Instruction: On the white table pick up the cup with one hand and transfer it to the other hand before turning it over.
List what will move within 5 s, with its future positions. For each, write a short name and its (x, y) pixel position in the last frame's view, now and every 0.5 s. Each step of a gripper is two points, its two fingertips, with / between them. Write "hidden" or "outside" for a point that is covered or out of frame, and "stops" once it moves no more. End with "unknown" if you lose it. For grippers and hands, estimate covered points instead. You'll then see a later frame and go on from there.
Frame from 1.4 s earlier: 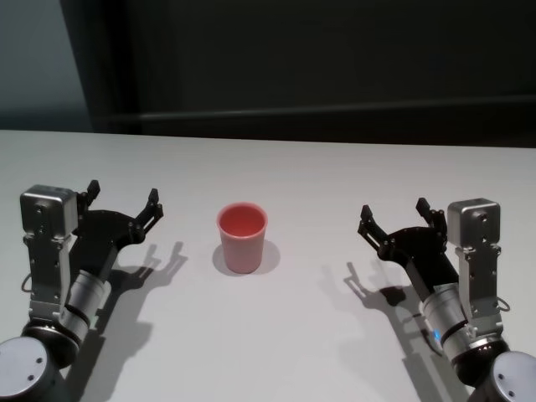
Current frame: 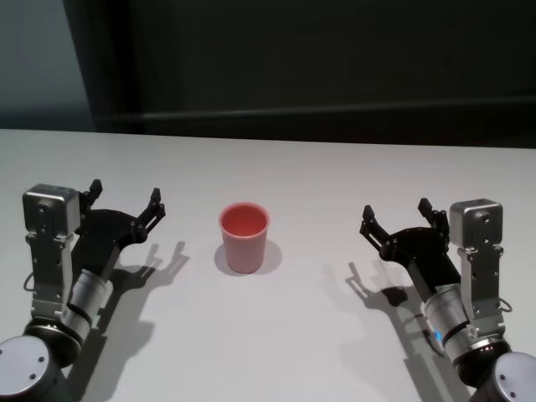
robot's left gripper: (94, 177)/(149, 185) (89, 169)/(146, 182) (112, 154)/(167, 180) (167, 141)/(213, 181) (209, 131)/(243, 185) (241, 147)/(256, 210) (249, 173)/(248, 236) (249, 194)/(237, 253) (259, 208)/(240, 264) (267, 218)/(245, 270) (265, 220)/(242, 270)

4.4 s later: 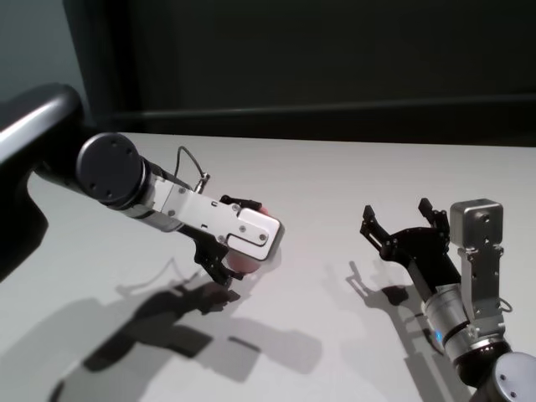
pink plastic cup: (243, 237) (243, 237) (243, 237) (243, 237) (244, 237) (243, 236) (244, 220) (260, 184) (277, 148) (290, 125) (303, 110)
robot's left gripper: (267, 218)/(245, 270) (265, 221)/(242, 271) (259, 220)/(235, 269) (257, 223)/(234, 267) (256, 234)/(241, 265) (250, 242)/(243, 258) (249, 233)/(248, 238) (269, 198)/(269, 202) (288, 162)/(290, 166) (299, 133)/(301, 137) (310, 115)/(311, 118)

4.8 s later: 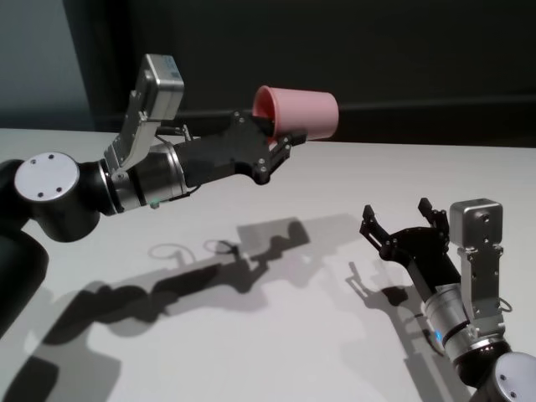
pink plastic cup: (296, 114) (310, 106) (330, 100) (350, 94) (362, 91) stops
robot's left gripper: (304, 122)/(306, 126) (316, 107)/(318, 110) (338, 93)/(340, 97) (363, 94)/(364, 97) (368, 97)/(370, 100) stops
robot's right gripper: (369, 207)/(422, 201) (369, 207)/(422, 201) (369, 207)/(422, 201) (369, 207)/(422, 201) (369, 207)/(422, 201) (369, 207)/(422, 201) (370, 205)/(423, 199) (373, 196)/(428, 189) (393, 175)/(444, 176) (427, 150)/(463, 163) (444, 132)/(458, 151)

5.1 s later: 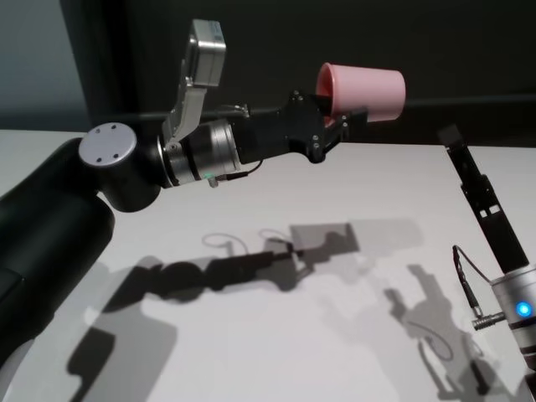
robot's right gripper: (446, 128)/(457, 149) (457, 118)/(450, 142) (449, 109)/(433, 135) (435, 95)/(418, 121) (426, 84)/(409, 110) (410, 76)/(393, 102) (396, 73)/(381, 100) (393, 72)/(377, 98) (389, 70)/(371, 97) stops

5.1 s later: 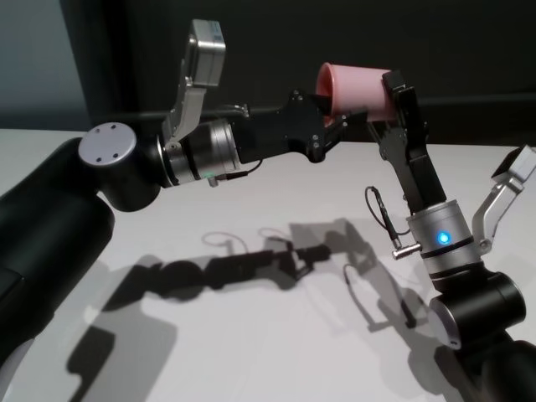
robot's left gripper: (368, 99)/(370, 103) (368, 99)/(370, 103) (368, 99)/(369, 103) (368, 99)/(369, 103) (368, 99)/(369, 103) (368, 98)/(371, 104) (369, 91)/(377, 109) (358, 86)/(374, 121) (332, 90)/(355, 135) (285, 92)/(319, 132) (226, 93)/(271, 122)

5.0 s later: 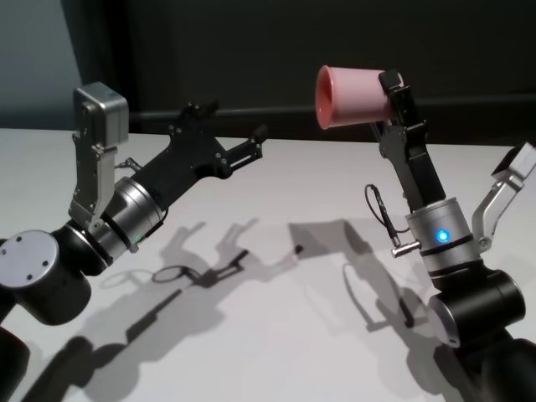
pink plastic cup: (359, 96) (362, 96) (362, 96) (360, 96) (359, 96) (359, 96) (372, 100) (379, 119) (352, 150) (316, 181) (298, 198)
robot's left gripper: (226, 93)/(271, 122) (187, 108)/(238, 127) (160, 130)/(215, 142) (135, 148)/(191, 155) (117, 160)/(173, 164) (111, 162)/(167, 166) stops
robot's right gripper: (383, 71)/(369, 91) (383, 71)/(369, 91) (383, 71)/(369, 91) (383, 71)/(369, 91) (383, 71)/(369, 91) (383, 71)/(369, 91) (392, 75)/(381, 94) (392, 90)/(392, 105) (358, 120)/(372, 126) (309, 158)/(333, 150) (284, 185)/(311, 165)

